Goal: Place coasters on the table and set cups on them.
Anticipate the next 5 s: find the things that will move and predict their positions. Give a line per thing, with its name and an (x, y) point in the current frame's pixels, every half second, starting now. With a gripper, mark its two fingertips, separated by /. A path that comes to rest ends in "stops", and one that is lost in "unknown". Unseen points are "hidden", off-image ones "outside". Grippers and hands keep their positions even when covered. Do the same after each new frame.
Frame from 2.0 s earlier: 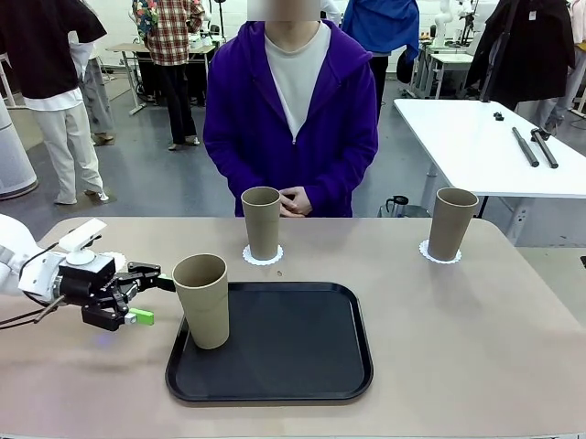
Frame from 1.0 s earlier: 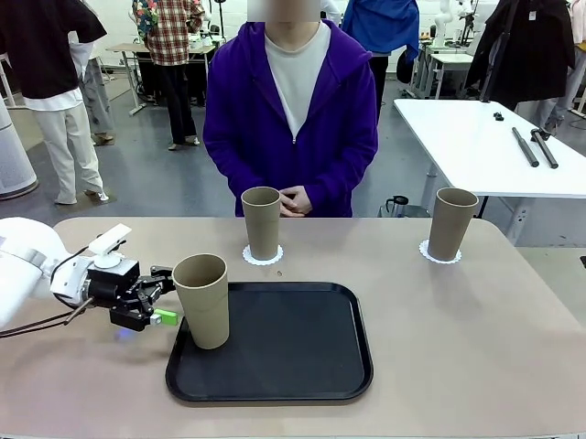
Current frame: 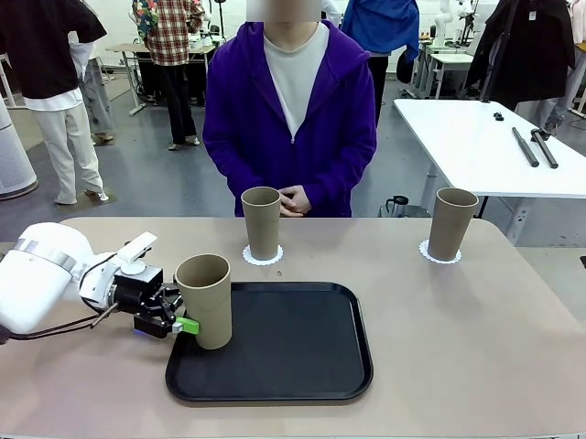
brown cup: (206, 300) (207, 300) (205, 297) (196, 272) (183, 221) (169, 170) (85, 138) (59, 136) (60, 140) (59, 167) (58, 195)
robot's left gripper: (222, 324)/(241, 294) (234, 329)/(250, 303) (244, 320)/(248, 312) (228, 269)/(240, 244) (214, 196)/(224, 176) (206, 194)/(216, 175) (117, 154)/(121, 138) (99, 154)/(99, 140) (99, 156)/(99, 142) (100, 160)/(101, 147) (92, 212)/(98, 197)

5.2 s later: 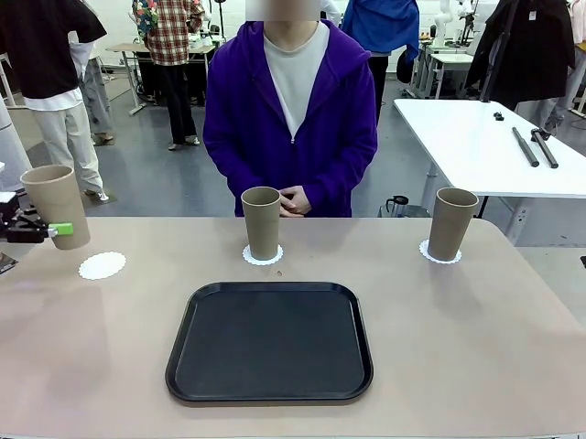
brown cup: (58, 206) (66, 220) (77, 228) (85, 231) stops
robot's left gripper: (93, 226)/(101, 209) (100, 241)/(111, 222) (114, 245)/(123, 227) (116, 246)/(125, 229) (117, 249)/(126, 232) (115, 251)/(126, 231) (113, 253)/(125, 233) (108, 260)/(121, 240) (83, 257)/(98, 236) (56, 218)/(58, 199) (52, 203)/(39, 181)

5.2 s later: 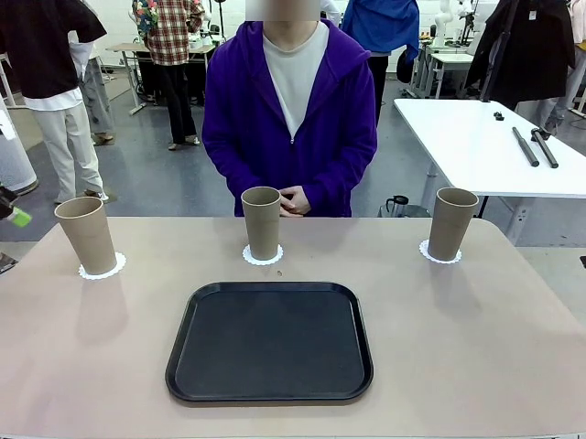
robot's left gripper: (39, 219)/(27, 196) (21, 239)/(18, 214) (19, 240)/(16, 215) (20, 240)/(17, 214) (17, 258)/outside (13, 262)/outside outside outside outside outside outside

